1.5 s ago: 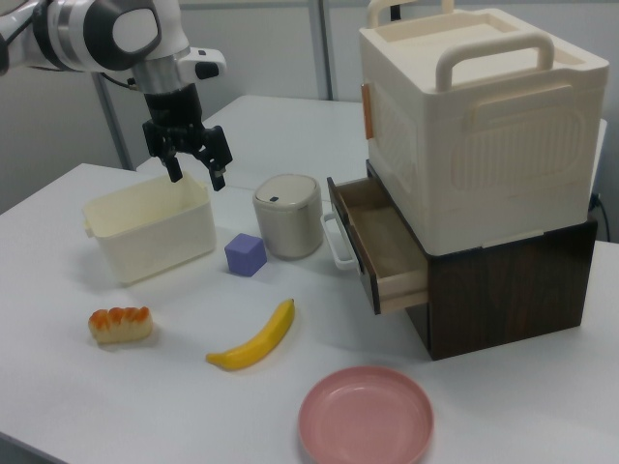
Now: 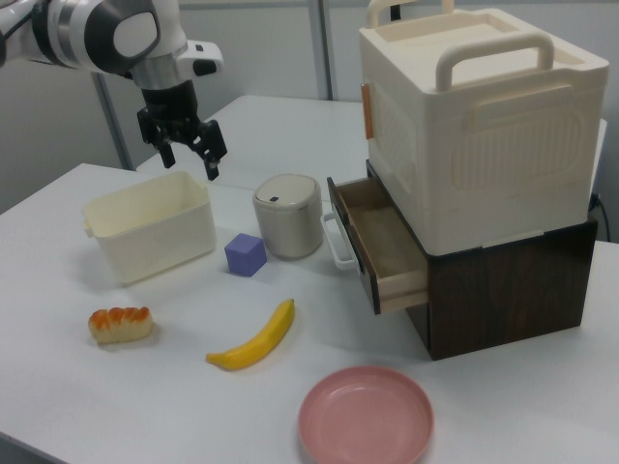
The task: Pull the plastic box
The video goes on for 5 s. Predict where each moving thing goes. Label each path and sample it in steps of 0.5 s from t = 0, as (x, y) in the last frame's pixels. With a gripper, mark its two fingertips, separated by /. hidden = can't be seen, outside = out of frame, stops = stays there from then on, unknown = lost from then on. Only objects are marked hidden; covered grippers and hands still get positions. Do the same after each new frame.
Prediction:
cream plastic box: (151, 227) (151, 227) (151, 227) (151, 227) (151, 227) (151, 227) (151, 229) (152, 231) (155, 237) (158, 243) (159, 245)
gripper: (214, 176)/(174, 166) (208, 165)/(159, 171) (184, 169)/(140, 184) (172, 178)/(133, 195) (170, 190)/(132, 208) (173, 207)/(136, 225) (168, 218)/(131, 237) (164, 223)/(125, 242) (170, 237)/(128, 255) (173, 239)/(131, 257) (176, 213)/(132, 218)

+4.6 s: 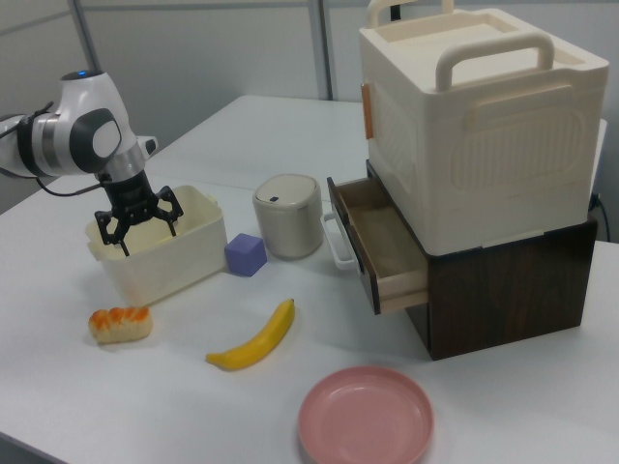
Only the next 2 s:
gripper: (173, 237)/(130, 255) (180, 207)/(136, 212) (204, 199)/(165, 191) (213, 192)/(179, 178) (209, 191)/(175, 175)

